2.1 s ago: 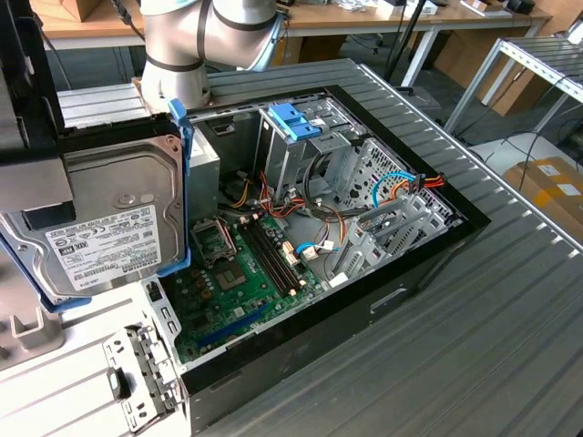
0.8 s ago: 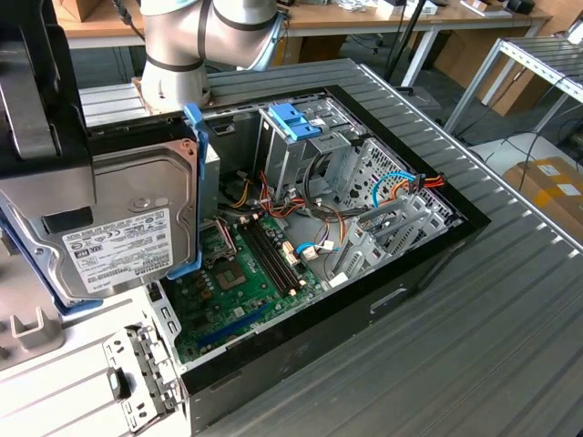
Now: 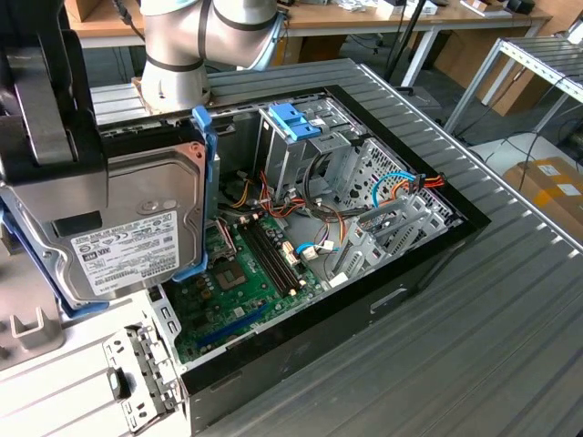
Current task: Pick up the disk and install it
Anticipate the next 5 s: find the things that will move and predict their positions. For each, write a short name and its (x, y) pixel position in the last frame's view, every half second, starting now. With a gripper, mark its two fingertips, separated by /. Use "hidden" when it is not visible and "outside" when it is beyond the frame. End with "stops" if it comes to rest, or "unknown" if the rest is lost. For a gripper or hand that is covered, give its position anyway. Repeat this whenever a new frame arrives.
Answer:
hard disk in blue caddy: (118, 221) (123, 224) (128, 226) (133, 228) (138, 229) (142, 231) (147, 233) (151, 234) (156, 236) (160, 237) (165, 239)
gripper: (82, 197)/(94, 232) (87, 199)/(99, 234) (91, 201)/(104, 236) (99, 204)/(112, 239) (105, 206)/(118, 241) (109, 208)/(123, 243) (115, 210)/(129, 246) (120, 212)/(134, 248) (124, 214)/(138, 250) (128, 215)/(142, 251) (133, 217)/(148, 253)

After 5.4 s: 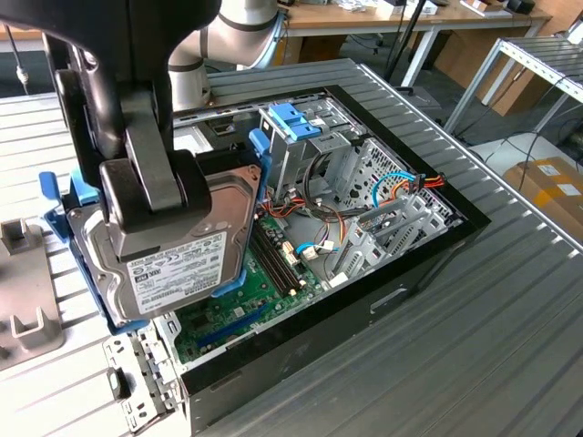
hard disk in blue caddy: (169, 240) (173, 242) (177, 243) (181, 244) (186, 245) (190, 246) (195, 247) (199, 248) (203, 248) (207, 249) (211, 249)
gripper: (137, 218)/(152, 254) (142, 219)/(157, 255) (146, 220)/(161, 256) (150, 221)/(166, 257) (155, 222)/(171, 258) (160, 223)/(176, 259) (165, 224)/(181, 261) (170, 225)/(187, 262) (175, 227)/(192, 263) (179, 228)/(196, 264) (183, 229)/(201, 265)

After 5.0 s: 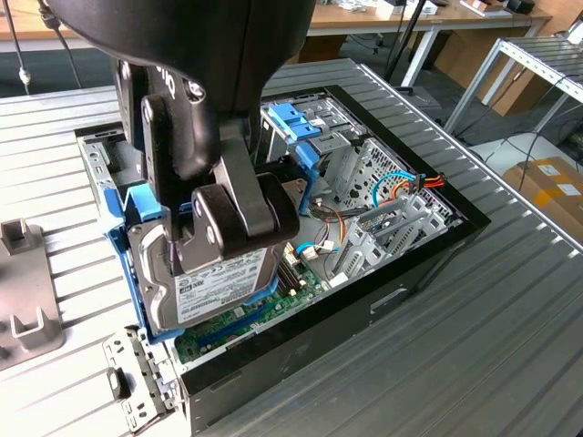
hard disk in blue caddy: (211, 249) (216, 250) (221, 250) (226, 250) (231, 251) (236, 251) (243, 249) (253, 246) (262, 243) (271, 240) (281, 238)
gripper: (183, 229)/(201, 265) (188, 230)/(206, 266) (192, 231)/(210, 267) (198, 232)/(217, 269) (204, 233)/(223, 270) (208, 234)/(227, 270) (216, 232)/(235, 268) (229, 227)/(248, 262) (241, 223)/(261, 257) (251, 220)/(271, 253) (262, 216)/(283, 248)

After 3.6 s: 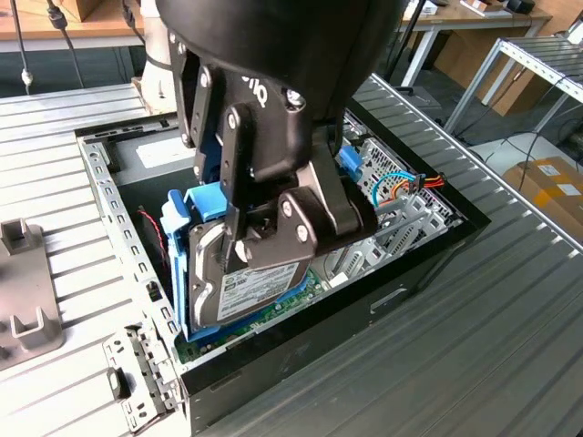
hard disk in blue caddy: (255, 245) (264, 242) (273, 240) (282, 237) (291, 234) (299, 232) (306, 230) (310, 229) (317, 226) (323, 224) (329, 222)
gripper: (232, 226)/(251, 261) (244, 222)/(263, 256) (253, 219)/(273, 252) (265, 215)/(285, 247) (274, 212)/(295, 243) (283, 209)/(303, 240) (289, 207)/(309, 238) (294, 205)/(315, 236) (300, 203)/(321, 233) (306, 202)/(326, 231) (311, 200)/(332, 229)

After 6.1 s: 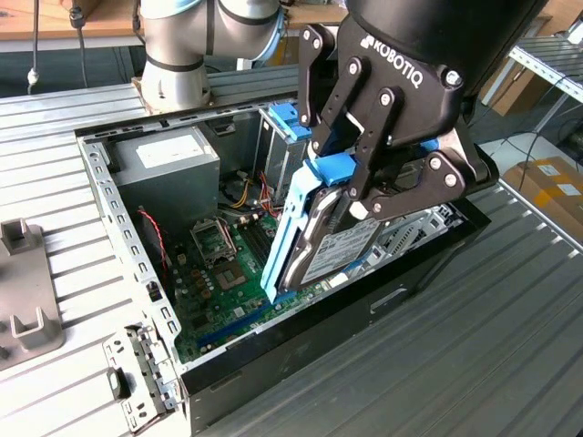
hard disk in blue caddy: (342, 218) (348, 217) (354, 215) (359, 213) (363, 211) (368, 210) (372, 208) (376, 207) (380, 206) (383, 205) (387, 203)
gripper: (325, 195)/(346, 223) (331, 193)/(352, 221) (336, 192)/(357, 219) (342, 190)/(363, 217) (346, 189)/(367, 215) (351, 187)/(372, 213) (355, 186)/(376, 212) (359, 185)/(380, 210) (363, 183)/(384, 209) (367, 182)/(388, 207) (371, 181)/(392, 206)

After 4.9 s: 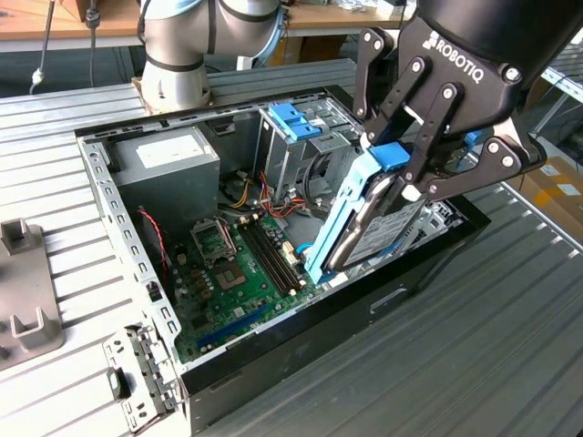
hard disk in blue caddy: (386, 204) (392, 202) (397, 199) (403, 197) (409, 195) (413, 193) (417, 192) (421, 191) (424, 188) (428, 185) (431, 182)
gripper: (370, 181)/(391, 206) (377, 179)/(398, 203) (385, 175)/(406, 199) (392, 173)/(413, 196) (398, 171)/(419, 194) (404, 169)/(425, 191) (408, 168)/(429, 190) (413, 167)/(433, 189) (418, 165)/(438, 187) (424, 162)/(444, 183) (425, 157)/(445, 178)

